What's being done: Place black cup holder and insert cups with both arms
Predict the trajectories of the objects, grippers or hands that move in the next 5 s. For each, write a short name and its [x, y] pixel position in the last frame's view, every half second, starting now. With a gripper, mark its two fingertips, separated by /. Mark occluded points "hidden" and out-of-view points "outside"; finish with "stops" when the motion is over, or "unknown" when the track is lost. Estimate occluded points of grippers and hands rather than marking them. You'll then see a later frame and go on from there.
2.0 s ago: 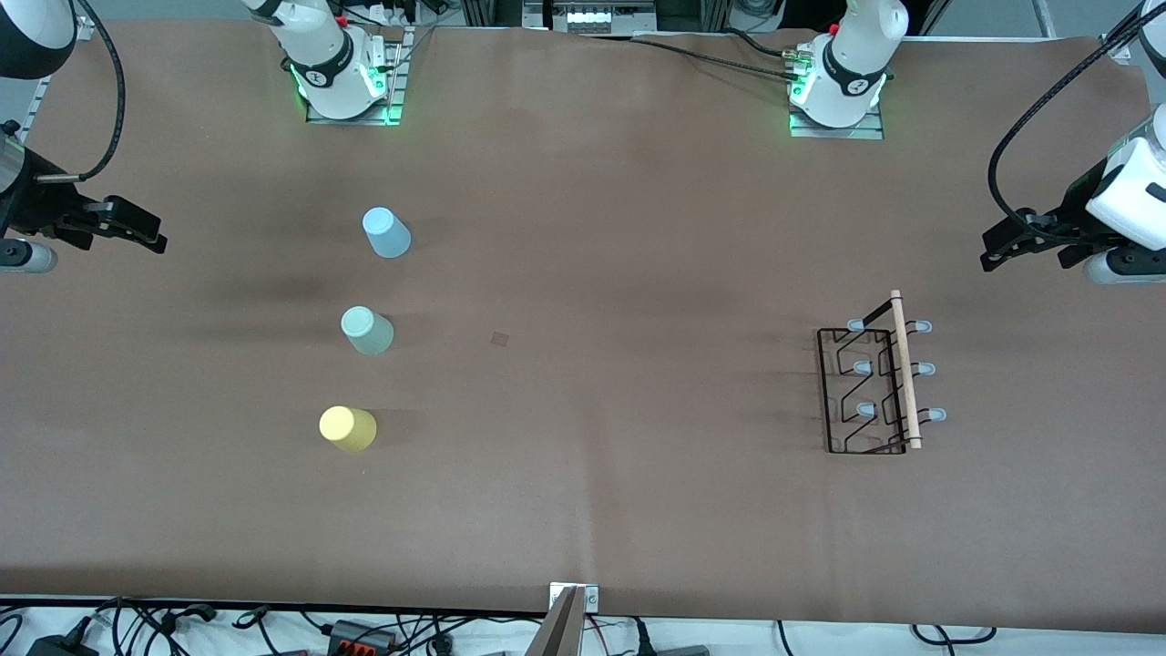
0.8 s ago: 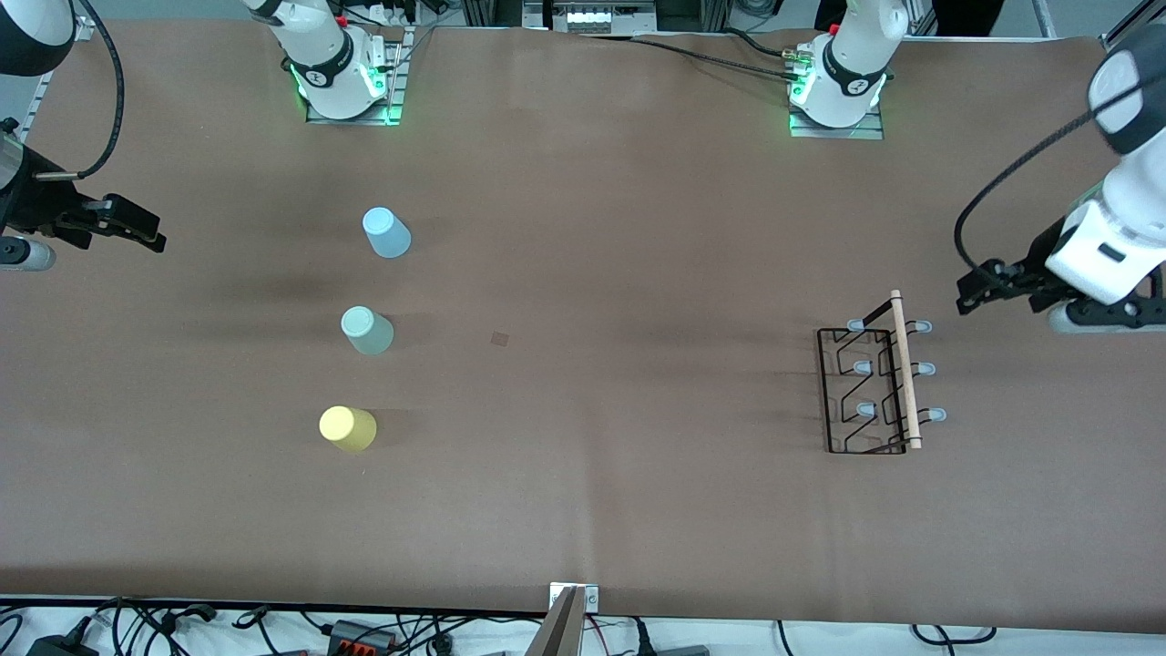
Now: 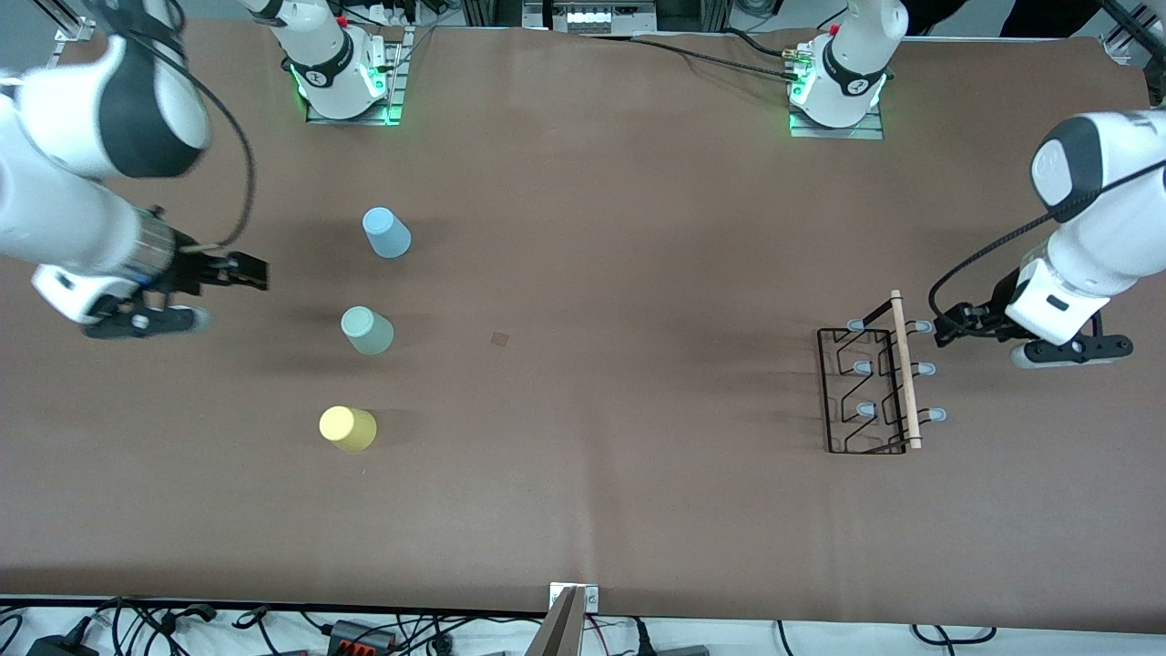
black wire cup holder with wooden handle: [880, 379] [880, 379] [880, 379] [878, 380] [872, 384] [844, 394] [744, 411] [656, 420] [626, 411] [606, 396] [599, 394]
pale green cup: [368, 330] [368, 330] [368, 330] [368, 330] [368, 330] [367, 330] [360, 332] [347, 336] [339, 336] [343, 333] [352, 332]
robot's left gripper: [940, 343]/[996, 339] [898, 375]/[946, 368] [878, 380]/[912, 375] [888, 379]/[906, 377] [897, 380]/[906, 379] [862, 385]/[873, 385] [738, 403]/[748, 402] [654, 410]/[665, 410] [619, 405]/[629, 405] [588, 386]/[598, 386] [591, 389]/[600, 389]
robot's right gripper: [201, 290]/[262, 285] [279, 320]/[334, 317] [310, 319]/[361, 323] [325, 318]/[374, 326] [332, 316]/[379, 325] [336, 316]/[378, 324] [341, 319]/[373, 325] [312, 319]/[348, 326] stops

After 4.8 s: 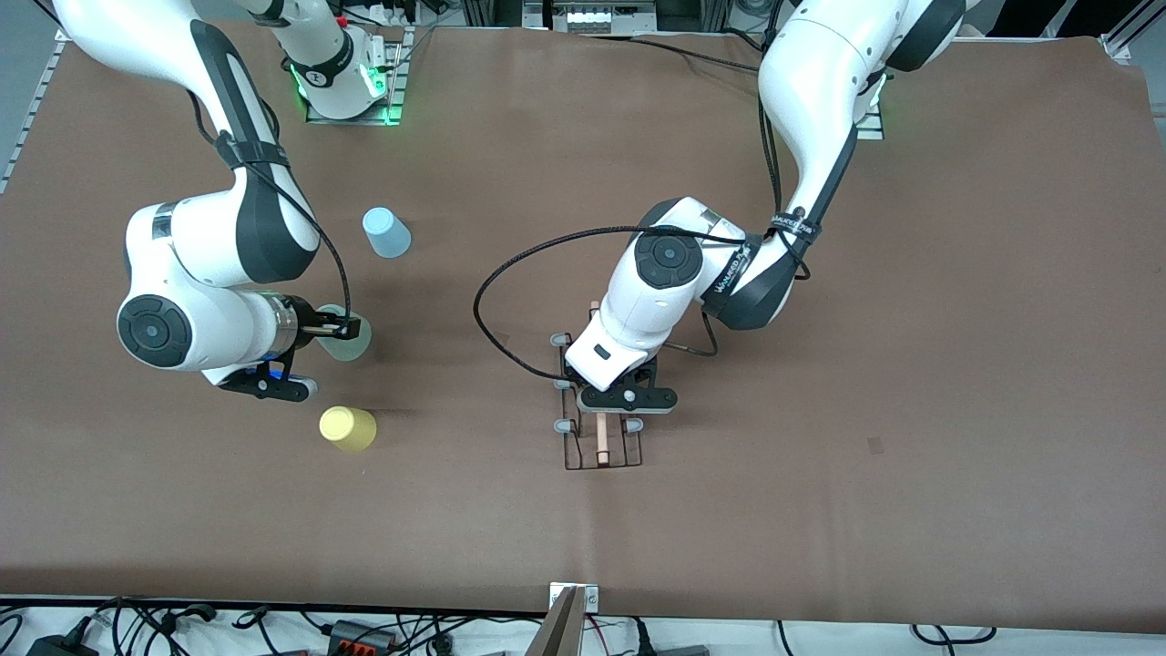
pale green cup: [344, 333] [368, 328] [416, 328] [484, 335] [533, 343] [547, 347] [556, 349] stops
robot's left gripper: [590, 388]/[599, 389] [594, 390]/[621, 390] [705, 405]/[769, 392] [914, 395]/[982, 380] [1026, 347]/[1104, 343] [1005, 301]/[1084, 300] [990, 242]/[1064, 242] [975, 225]/[1050, 226] [955, 222]/[1030, 227] [945, 221]/[1020, 227] [936, 220]/[1011, 227]
robot's right gripper: [315, 317]/[351, 323] [327, 314]/[362, 322] [391, 312]/[427, 318] [472, 309]/[509, 319] [519, 319]/[553, 331] [527, 316]/[561, 329] [537, 314]/[570, 327] [541, 317]/[579, 332] [477, 345]/[524, 371] [325, 408]/[380, 421] [299, 429]/[352, 434]

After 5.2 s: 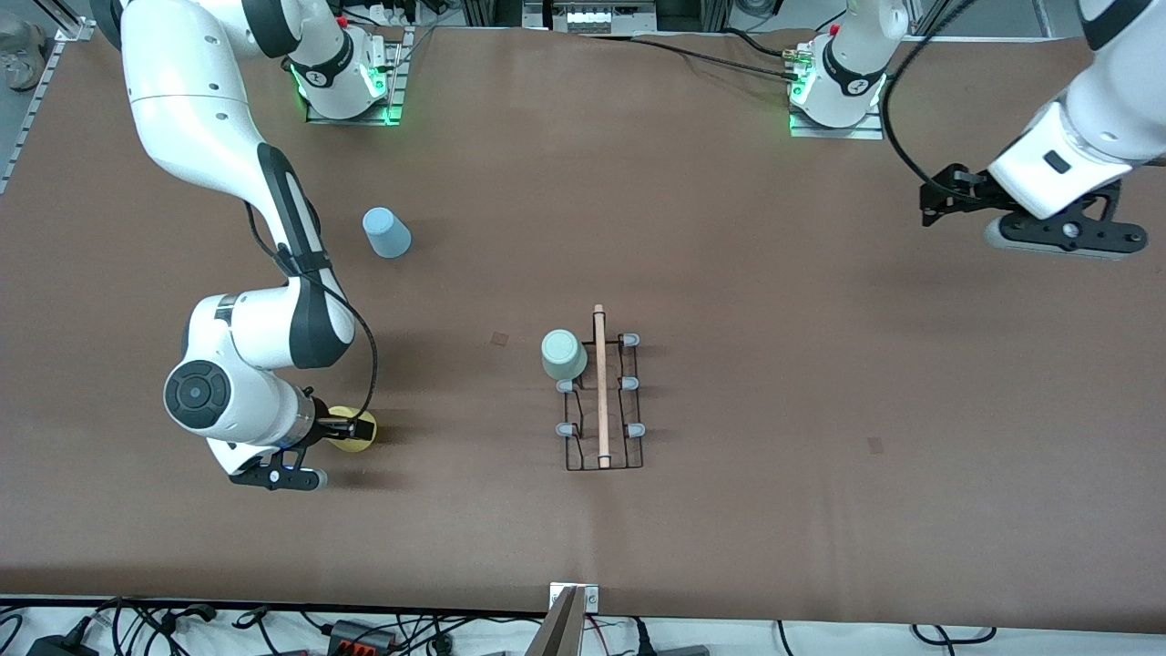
yellow cup: [348, 428] [348, 428] [357, 430] [379, 432] [466, 433] [523, 437] [567, 426] stops
robot's left gripper: [926, 219]/[1001, 228] [937, 236]/[1014, 242] [974, 253]/[1050, 253] [968, 252]/[1043, 252] [981, 254]/[1055, 252] [983, 255]/[1056, 253] [986, 257]/[1058, 255] [990, 258]/[1062, 255] [999, 259]/[1071, 255] [1011, 260]/[1082, 255] [1012, 260]/[1084, 255]
robot's right gripper: [311, 428]/[362, 433] [316, 426]/[366, 431] [323, 426]/[360, 429] [350, 435]/[386, 433] [444, 421]/[482, 419] [491, 429]/[530, 427] [538, 417]/[575, 413] [538, 417]/[575, 413] [534, 418]/[577, 414] [525, 416]/[579, 412] [450, 397]/[508, 394]

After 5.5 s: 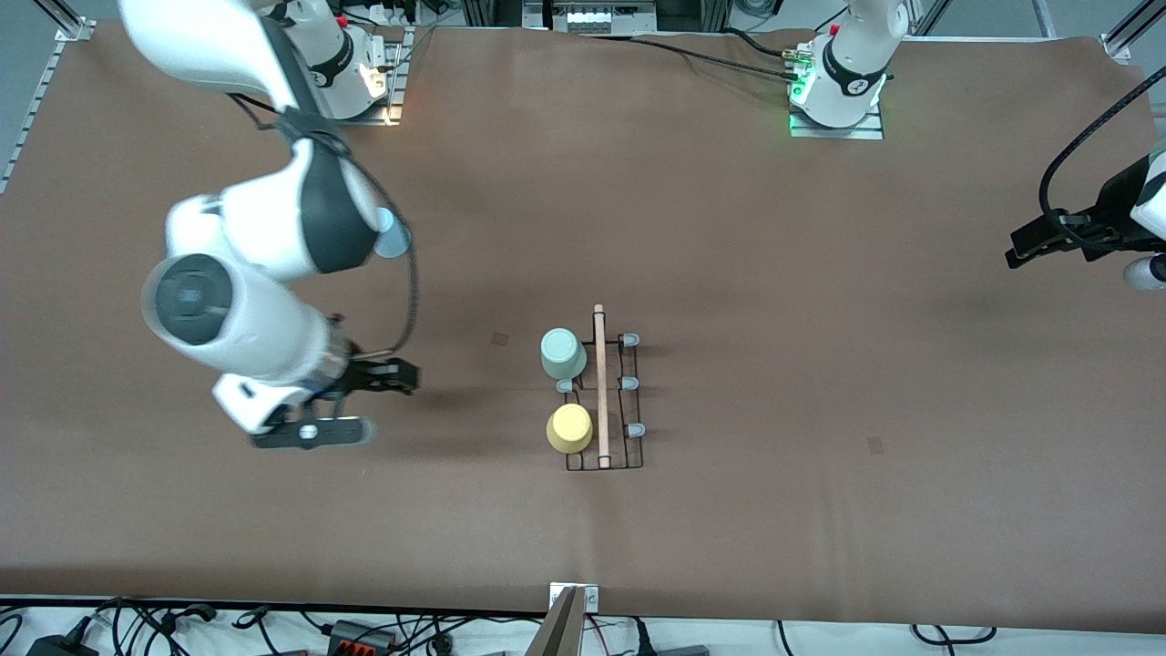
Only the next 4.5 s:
robot's right gripper: [343, 392]/[405, 389] [235, 389]/[299, 391] [88, 339]/[156, 338] [88, 314]/[157, 312] [107, 266]/[174, 264] [100, 248]/[167, 246] [96, 243]/[164, 243] [97, 245]/[165, 244] [104, 244]/[172, 244] [99, 235]/[166, 236]

